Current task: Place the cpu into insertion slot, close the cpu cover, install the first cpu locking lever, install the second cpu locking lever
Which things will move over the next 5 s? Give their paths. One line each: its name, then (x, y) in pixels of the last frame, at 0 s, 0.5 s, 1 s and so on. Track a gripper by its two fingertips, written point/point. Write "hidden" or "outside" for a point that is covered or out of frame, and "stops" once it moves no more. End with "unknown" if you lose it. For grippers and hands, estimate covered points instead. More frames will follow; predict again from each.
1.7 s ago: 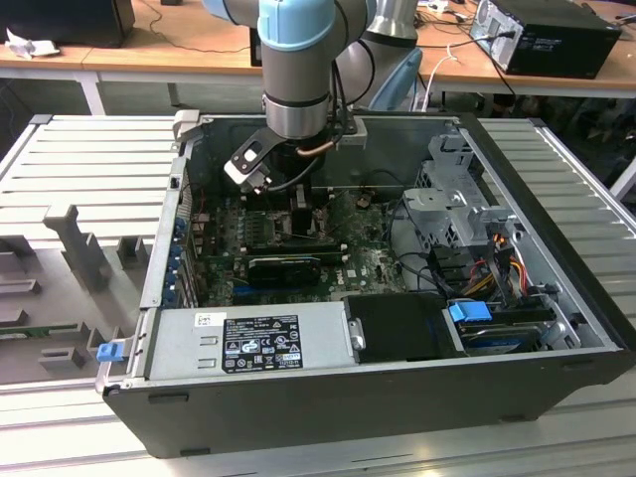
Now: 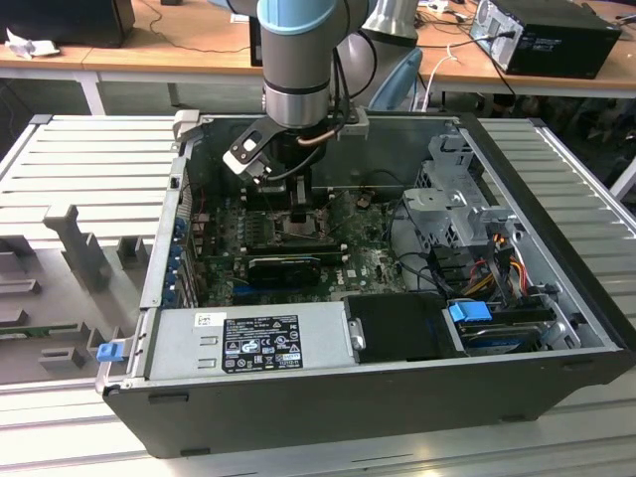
gripper: (297, 232)/(297, 232) (297, 231)/(297, 231) (297, 230)/(297, 229) (297, 228)/(297, 228) (298, 227)/(298, 227) (304, 228)/(304, 227) (305, 225)/(305, 225) (309, 224)/(309, 224) (313, 223)/(313, 223) (315, 219)/(315, 219) (318, 219)/(318, 219)

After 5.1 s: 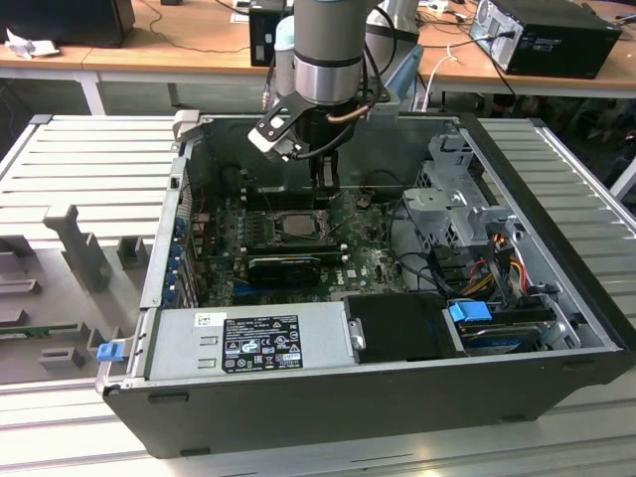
gripper: (319, 219)/(319, 218) (320, 217)/(320, 217) (327, 217)/(327, 216) (328, 214)/(328, 214) (331, 211)/(331, 211) (334, 207)/(334, 206) (339, 202)/(338, 202) (352, 202)/(352, 202) (364, 207)/(364, 207) (365, 215)/(364, 215) (357, 216)/(357, 216)

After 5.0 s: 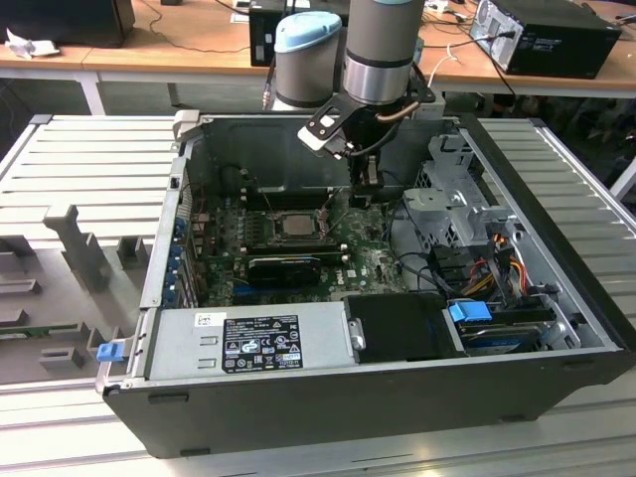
metal CPU socket cover: (335, 211) (333, 210) (331, 210) (329, 210) (326, 209) (320, 211) (303, 222) stops
gripper: (357, 216)/(357, 216) (353, 216)/(353, 216) (349, 216)/(349, 216) (345, 216)/(345, 216) (340, 217)/(340, 216) (336, 217)/(336, 216) (332, 217)/(332, 217) (328, 219)/(328, 219) (323, 224)/(323, 224) (314, 226)/(314, 226) (304, 230)/(304, 229)

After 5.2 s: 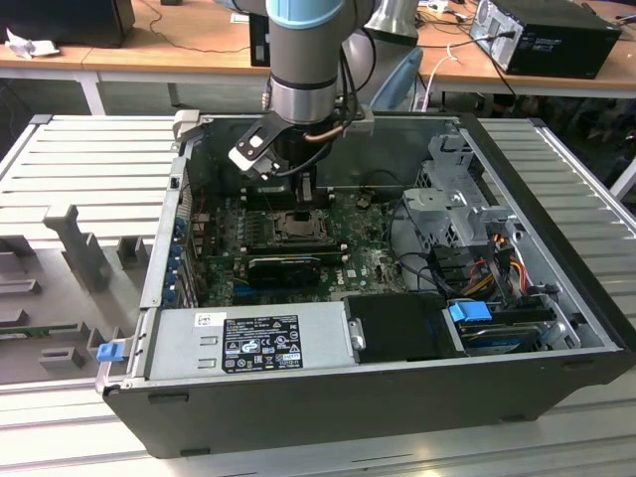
gripper: (299, 230)/(299, 230) (293, 231)/(293, 230) (291, 231)/(291, 230) (290, 231)/(290, 230) (290, 226)/(290, 226) (290, 225)/(290, 225) (290, 221)/(290, 221) (291, 214)/(290, 214) (291, 206)/(291, 206) (291, 200)/(291, 200) (290, 199)/(290, 199)

